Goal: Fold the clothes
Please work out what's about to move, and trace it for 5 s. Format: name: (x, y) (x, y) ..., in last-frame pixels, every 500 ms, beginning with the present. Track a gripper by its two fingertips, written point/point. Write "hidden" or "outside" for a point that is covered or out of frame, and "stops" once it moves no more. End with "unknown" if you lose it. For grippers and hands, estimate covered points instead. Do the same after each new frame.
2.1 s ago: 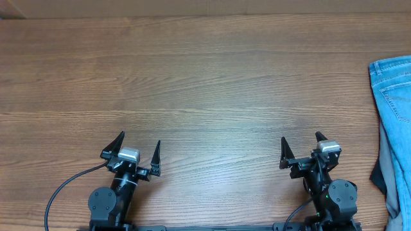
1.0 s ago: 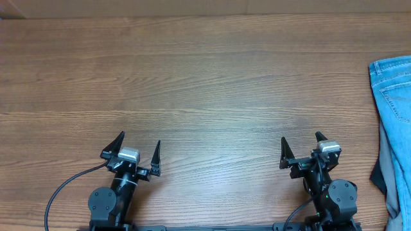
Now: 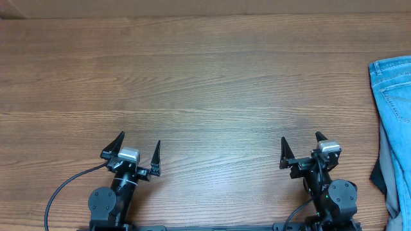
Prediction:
robot's left gripper: (124, 132)/(158, 140) (124, 132)/(158, 140) (141, 134)/(171, 148) (126, 124)/(162, 139) (130, 105)/(163, 107) (135, 104)/(166, 104) stops
robot's right gripper: (283, 139)/(316, 133) (283, 139)/(316, 133) (262, 153)/(290, 134) (273, 140)/(303, 124) (266, 102)/(295, 103) (315, 65)/(342, 81) (363, 84)/(385, 103) (369, 96)/(396, 112) (383, 103)/(406, 115) (372, 103)/(397, 118) (369, 101)/(394, 117)

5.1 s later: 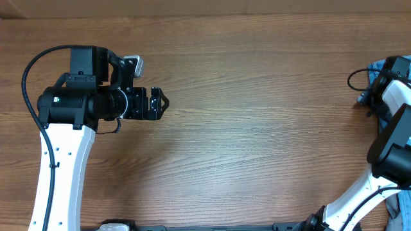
blue jeans: (398, 122) (398, 124) (391, 126) (352, 132) (305, 140) (294, 143) (283, 146) (275, 145) (199, 142) (191, 142) (183, 142)
robot's left gripper: (135, 101)/(166, 102) (135, 102)/(166, 102) (135, 103)/(166, 104) (135, 105)/(166, 105) (120, 105)/(155, 105) (134, 93)/(154, 93) (178, 92)/(178, 92) (168, 103)/(168, 103) (68, 133)/(68, 133) (39, 121)/(44, 113) (60, 101)/(91, 88)
robot's right gripper: (372, 106)/(394, 121) (387, 114)/(390, 116) (389, 87)/(390, 88) (308, 75)/(309, 75) (197, 127)/(213, 115) (228, 111)/(243, 107) (263, 89)/(265, 90) (264, 95)/(266, 96) (269, 97)/(273, 98) (280, 108)/(291, 111) (301, 115)/(314, 125)

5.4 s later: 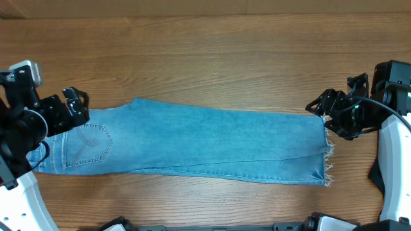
blue jeans: (176, 142) (176, 142) (176, 142) (175, 136) (177, 118) (179, 104) stops
robot's left gripper: (45, 111)/(84, 96) (58, 127)/(87, 105) (77, 129)/(78, 128) (89, 154)/(93, 151) (94, 122)/(95, 121) (117, 71)/(118, 70) (77, 52)/(98, 43) (42, 93)/(63, 77) (42, 88)/(60, 72) (65, 85)/(68, 82) (48, 74)/(62, 66)
robot's right gripper: (307, 109)/(325, 123) (303, 128)/(321, 144) (309, 161)/(310, 162) (301, 145)/(302, 146) (298, 127)/(299, 127) (302, 114)/(303, 116) (308, 101)/(315, 110) (303, 97)/(310, 107) (299, 106)/(306, 116) stops

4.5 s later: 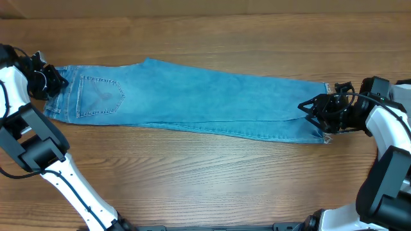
blue jeans: (177, 101) (179, 101) (179, 101) (181, 102) (186, 106) (192, 110) (193, 112) (190, 115) (175, 125) (171, 126) (179, 129)
robot's left gripper: (65, 85)/(68, 82) (48, 74)/(62, 66) (46, 95)/(61, 84) (52, 108)/(60, 101) (70, 117)/(75, 112) (72, 128)/(76, 124) (55, 83)/(55, 83) (90, 109)/(90, 109) (61, 154)/(61, 154) (62, 122)/(66, 118) (58, 128)/(79, 112)
robot's right gripper: (298, 107)/(306, 117) (298, 108)/(306, 117) (298, 109)/(306, 119) (304, 117)/(305, 118) (294, 118)/(294, 118) (308, 134)/(308, 134) (311, 127)/(314, 131) (307, 117)/(308, 118) (308, 118)/(309, 119) (307, 115)/(308, 116) (302, 132)/(303, 132)

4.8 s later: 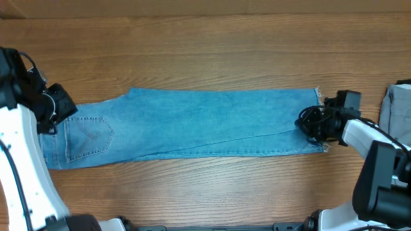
blue jeans: (172, 126) (190, 132) (190, 132) (190, 132) (192, 132) (191, 132) (183, 134) (182, 134) (182, 135) (180, 137) (178, 133)
robot's left gripper: (60, 118)/(74, 108) (60, 131)/(82, 115) (57, 170)/(75, 148) (66, 180)/(75, 162) (73, 160)/(73, 160) (58, 144)/(58, 144) (52, 139)/(52, 139) (53, 140)/(53, 139) (54, 139)/(54, 139) (40, 129)/(40, 129) (30, 98)/(30, 98)
robot's right gripper: (296, 124)/(296, 124) (317, 136)/(318, 137) (309, 119)/(314, 126) (307, 122)/(312, 129) (306, 123)/(312, 130) (314, 126)/(322, 136) (325, 137)/(330, 147) (322, 135)/(326, 142) (323, 141)/(323, 141) (340, 137)/(340, 138) (353, 103)/(353, 103)

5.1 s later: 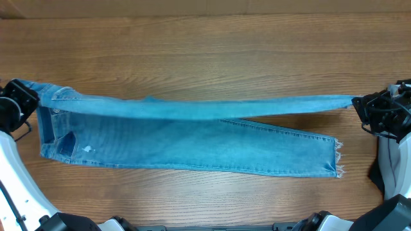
blue jeans: (177, 132) (176, 131) (177, 126) (177, 127) (176, 131) (173, 121) (173, 114) stops
robot's left gripper: (33, 95)/(33, 95) (32, 89)/(32, 89) (56, 72)/(56, 72) (69, 64)/(69, 64) (54, 87)/(54, 87) (45, 65)/(51, 59) (58, 97)/(77, 76) (46, 95)/(68, 75) (52, 101)/(75, 81) (55, 100)/(77, 81) (56, 100)/(79, 82)
robot's right gripper: (353, 101)/(353, 101) (350, 95)/(350, 95) (338, 70)/(338, 70) (329, 67)/(330, 67) (328, 105)/(328, 106) (338, 48)/(338, 63) (316, 82)/(322, 106) (319, 74)/(327, 83) (312, 70)/(319, 81) (309, 68)/(314, 76) (319, 79)/(319, 79)

